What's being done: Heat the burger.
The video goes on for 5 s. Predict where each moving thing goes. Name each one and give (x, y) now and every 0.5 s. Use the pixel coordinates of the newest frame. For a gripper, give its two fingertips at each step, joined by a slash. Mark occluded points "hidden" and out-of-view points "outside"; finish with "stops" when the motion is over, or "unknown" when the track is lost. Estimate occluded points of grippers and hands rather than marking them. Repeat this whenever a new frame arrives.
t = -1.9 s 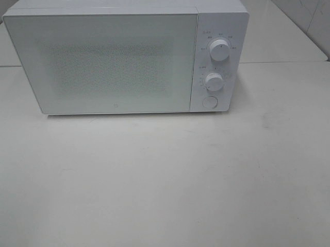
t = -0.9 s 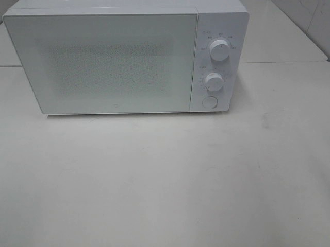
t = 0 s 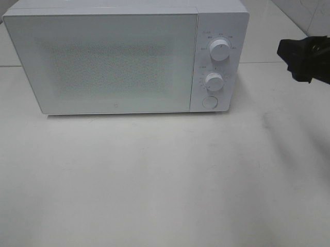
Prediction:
black robot gripper: (279, 50)/(283, 42) (260, 78)/(264, 73) (236, 98)/(241, 97) (225, 102)/(230, 100) (247, 98)/(252, 97) (243, 109)/(246, 107) (239, 120)/(240, 116) (229, 115)/(230, 112) (219, 109)/(219, 106) (213, 106)/(214, 103) (211, 104)/(211, 101)

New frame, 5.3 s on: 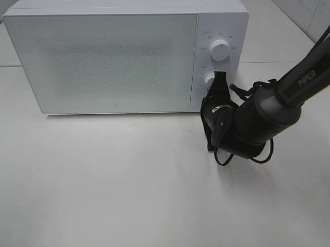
white microwave door: (107, 64) (107, 64) (107, 64) (93, 81) (67, 106) (61, 110) stops
black robot gripper: (211, 104)/(211, 101) (210, 104)/(211, 101) (210, 104)/(210, 101) (208, 103)/(209, 100) (207, 103)/(208, 100) (209, 102)/(209, 99) (213, 100)/(212, 96) (200, 115)/(202, 111) (195, 137)/(198, 133) (221, 143)/(223, 130) (251, 126)/(251, 102)

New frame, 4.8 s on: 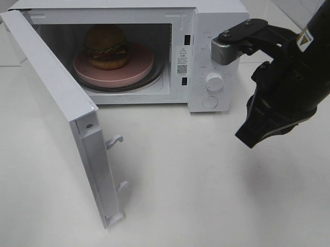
black robot gripper: (251, 129)/(250, 104) (253, 121)/(252, 98) (240, 111)/(231, 82) (224, 111)/(244, 61) (208, 108)/(219, 70) (178, 112)/(182, 77) (156, 106)/(159, 75) (139, 101)/(140, 74) (129, 96)/(130, 70) (120, 93)/(123, 69) (116, 90)/(119, 71)

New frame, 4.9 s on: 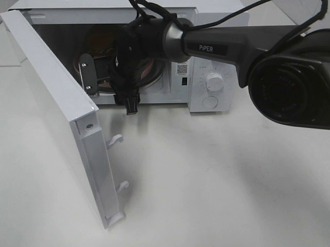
pink plate: (113, 65) (113, 65) (113, 65) (114, 66) (118, 69) (122, 82) (139, 92) (167, 95) (197, 96) (259, 99) (321, 96)
burger: (107, 47) (107, 47) (107, 47) (106, 47) (109, 48) (112, 60) (129, 71) (156, 69) (185, 64) (240, 63) (306, 60)
black robot gripper: (117, 91)/(120, 70) (114, 85)/(115, 75) (114, 84)/(115, 79) (121, 85)/(122, 80) (131, 88)/(131, 83) (140, 102)/(140, 97) (158, 116)/(157, 110) (189, 126)/(187, 119) (222, 135)/(220, 127) (277, 145)/(275, 134) (322, 141)/(327, 128)

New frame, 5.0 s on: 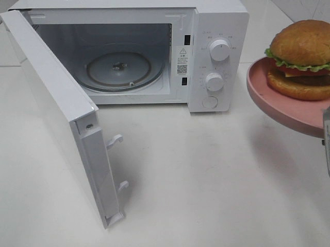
pink plate: (321, 96) (328, 80) hidden hidden hidden (329, 160) (329, 165) stops
black robot gripper: (322, 141)/(327, 128) outside (329, 142)/(329, 133) (329, 150)/(329, 141) (329, 160)/(329, 152) (328, 165)/(328, 159) (316, 169)/(317, 163) (309, 173)/(314, 158) (297, 169)/(312, 149) (302, 184)/(322, 157) (322, 188)/(312, 169)

